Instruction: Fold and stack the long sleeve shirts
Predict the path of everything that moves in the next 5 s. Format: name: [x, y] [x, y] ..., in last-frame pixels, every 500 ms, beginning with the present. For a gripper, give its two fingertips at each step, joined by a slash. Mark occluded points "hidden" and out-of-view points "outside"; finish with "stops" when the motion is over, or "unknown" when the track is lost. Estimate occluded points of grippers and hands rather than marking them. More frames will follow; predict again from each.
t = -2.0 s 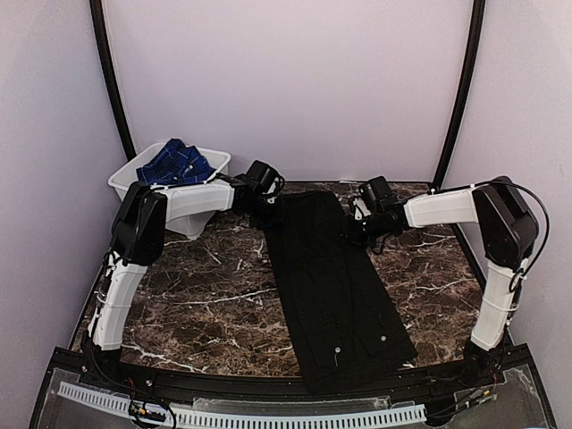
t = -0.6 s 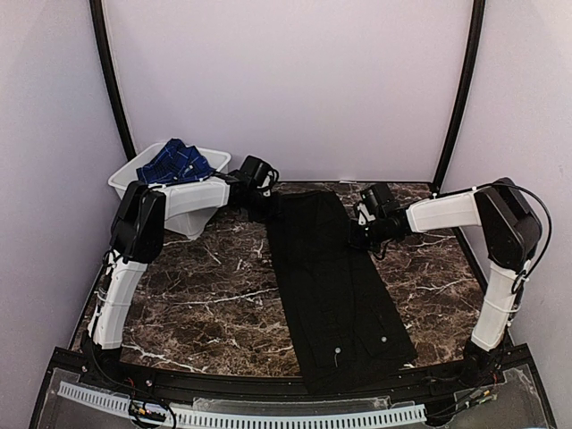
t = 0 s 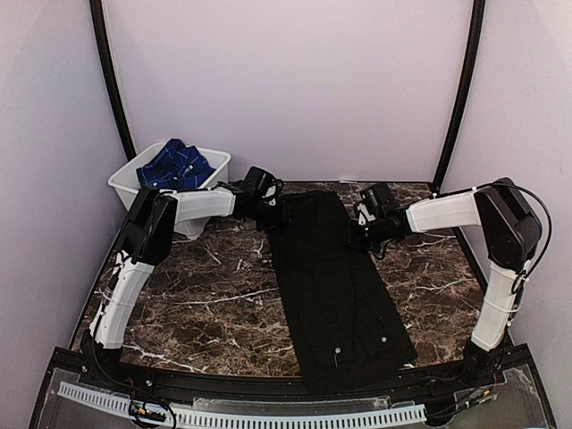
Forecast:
black long sleeve shirt: [333, 291] [333, 291] [333, 291] [333, 291] [333, 291] [333, 291] [327, 284] [317, 274] [310, 267] stops
robot's left gripper: [285, 228]/[296, 224] [291, 225]/[293, 225] [287, 218]/[288, 217] [280, 214]/[292, 209] [283, 232]/[293, 230] [290, 258]/[300, 257] [285, 235]/[293, 233] [279, 216]/[290, 213] [268, 197]/[286, 193] [238, 266]/[256, 262] [242, 312]/[258, 308]
robot's right gripper: [342, 246]/[342, 246] [343, 246]/[343, 246] [347, 250]/[347, 250] [346, 244]/[357, 246] [334, 242]/[337, 242] [332, 260]/[335, 260] [323, 253]/[326, 254] [312, 236]/[316, 236] [328, 225]/[337, 226] [354, 274]/[364, 276] [362, 314]/[371, 317]

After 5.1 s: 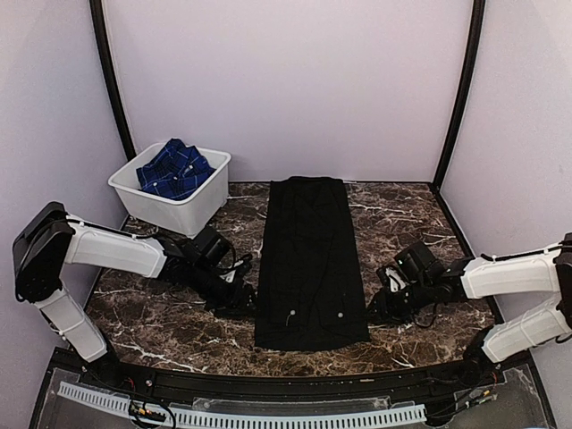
black long sleeve shirt: [310, 267] [310, 267] [310, 267] [310, 267] [310, 262] [309, 233] [309, 233] [308, 245] stops
robot's left gripper: [245, 316]/[262, 313] [255, 318]/[270, 315] [263, 321]/[272, 318] [268, 323]/[270, 322] [274, 308]/[274, 308] [276, 248]/[277, 247] [276, 250]/[276, 249] [269, 269]/[270, 268] [271, 255]/[273, 253] [259, 240]/[277, 225] [267, 242]/[275, 238]
robot's right gripper: [363, 317]/[371, 320] [358, 316]/[366, 319] [357, 319]/[362, 321] [360, 320]/[360, 320] [354, 296]/[354, 296] [346, 245]/[346, 245] [342, 249]/[342, 249] [346, 268]/[346, 268] [344, 250]/[345, 251] [341, 233]/[357, 242] [312, 242]/[323, 243]

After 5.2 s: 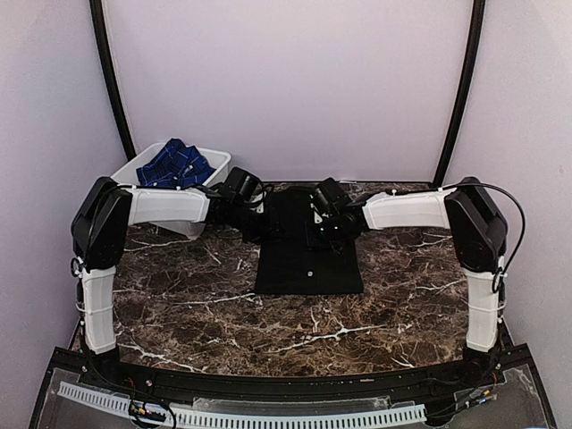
robot's left gripper: [280, 239]/[287, 236] [279, 242]/[285, 239] [274, 241]/[282, 238] [270, 228]/[280, 225] [256, 241]/[267, 238] [241, 278]/[252, 275] [247, 291]/[255, 288] stops
robot's right gripper: [305, 242]/[316, 242] [305, 249]/[327, 247] [329, 239]/[348, 240] [338, 236]/[356, 237] [309, 250]/[328, 247] [308, 263]/[330, 258] [328, 242]/[338, 243] [345, 243]/[353, 245] [356, 248]/[366, 251] [358, 282]/[368, 284] [355, 289]/[363, 291]

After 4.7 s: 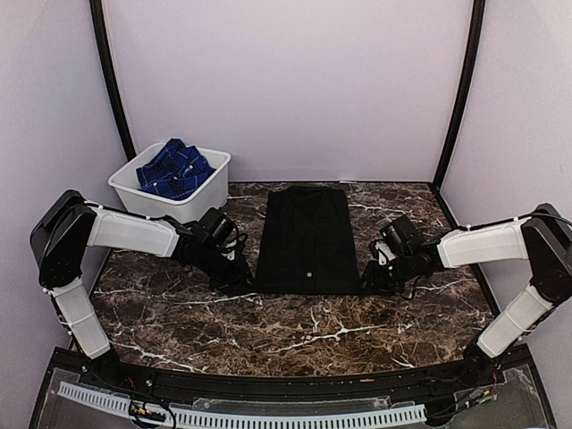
black long sleeve shirt: [307, 242] [307, 242] [307, 242] [307, 243] [307, 247] [304, 263] [308, 257] [311, 254] [311, 254] [312, 253] [314, 250]
robot's left gripper: [249, 291]/[257, 288] [250, 292]/[257, 289] [251, 295]/[258, 292] [254, 295]/[257, 294] [256, 297]/[257, 297] [247, 308]/[248, 308] [264, 215]/[264, 214] [266, 229]/[267, 229] [252, 223]/[266, 218] [255, 214]/[269, 210] [267, 234]/[279, 232]
robot's right gripper: [357, 289]/[365, 291] [355, 292]/[363, 294] [354, 292]/[360, 294] [354, 293]/[358, 294] [356, 297]/[356, 297] [359, 310]/[359, 310] [342, 209]/[342, 209] [343, 227]/[343, 227] [344, 219]/[354, 222] [326, 213]/[332, 214] [327, 217]/[334, 220]

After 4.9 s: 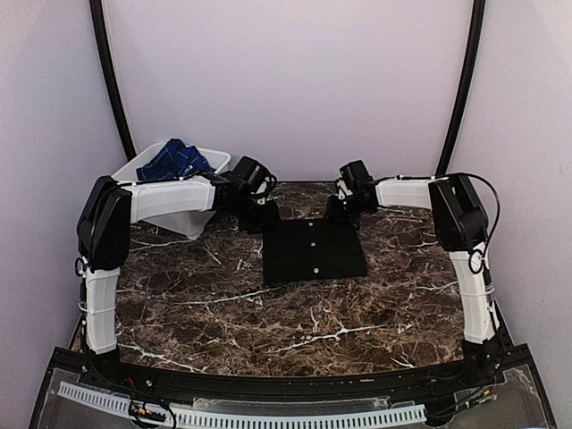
black long sleeve shirt: [314, 250] [315, 249] [316, 248] [316, 248] [316, 248] [316, 249] [309, 254] [289, 257] [278, 257] [256, 238] [245, 231]
robot's left gripper: [268, 229]/[281, 227] [263, 240]/[276, 238] [260, 236]/[272, 233] [255, 237]/[268, 235] [263, 251]/[276, 248] [268, 253]/[275, 251] [265, 257]/[266, 257] [244, 251]/[244, 251] [239, 246]/[240, 246] [245, 200]/[245, 200] [251, 195]/[252, 195]
robot's right gripper: [325, 218]/[331, 220] [331, 209]/[345, 213] [352, 238]/[368, 241] [352, 241]/[366, 244] [356, 250]/[367, 253] [356, 253]/[367, 255] [351, 255]/[362, 256] [326, 246]/[333, 247] [318, 256]/[323, 257] [271, 259]/[276, 260] [247, 253]/[253, 256]

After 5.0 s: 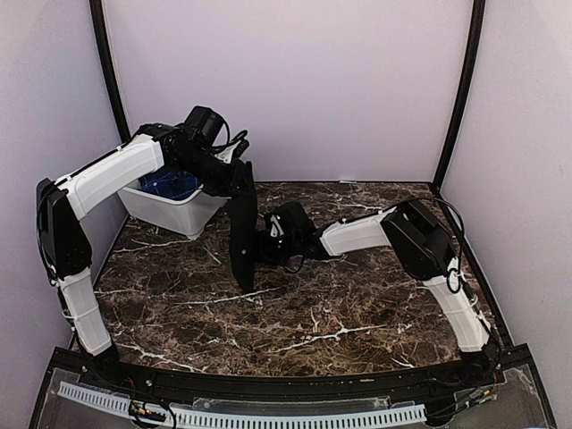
black long sleeve shirt: [245, 231] [244, 231] [281, 248] [308, 262] [308, 262] [308, 261] [310, 257] [315, 265] [318, 271] [318, 271] [333, 273]
robot's left gripper: [251, 195]/[252, 195] [250, 195]/[251, 195] [331, 228]/[344, 227] [289, 217]/[310, 213] [250, 248]/[269, 244] [260, 262]/[274, 260] [276, 256]/[278, 255] [262, 252]/[284, 250] [250, 244]/[269, 243] [246, 244]/[264, 243] [245, 245]/[263, 244]
robot's right gripper: [247, 253]/[252, 256] [271, 245]/[275, 248] [352, 194]/[363, 202] [351, 241]/[368, 247] [345, 262]/[363, 264] [336, 260]/[353, 261] [342, 258]/[343, 258] [356, 263]/[370, 262] [332, 251]/[353, 251] [285, 260]/[306, 261] [295, 265]/[314, 269]

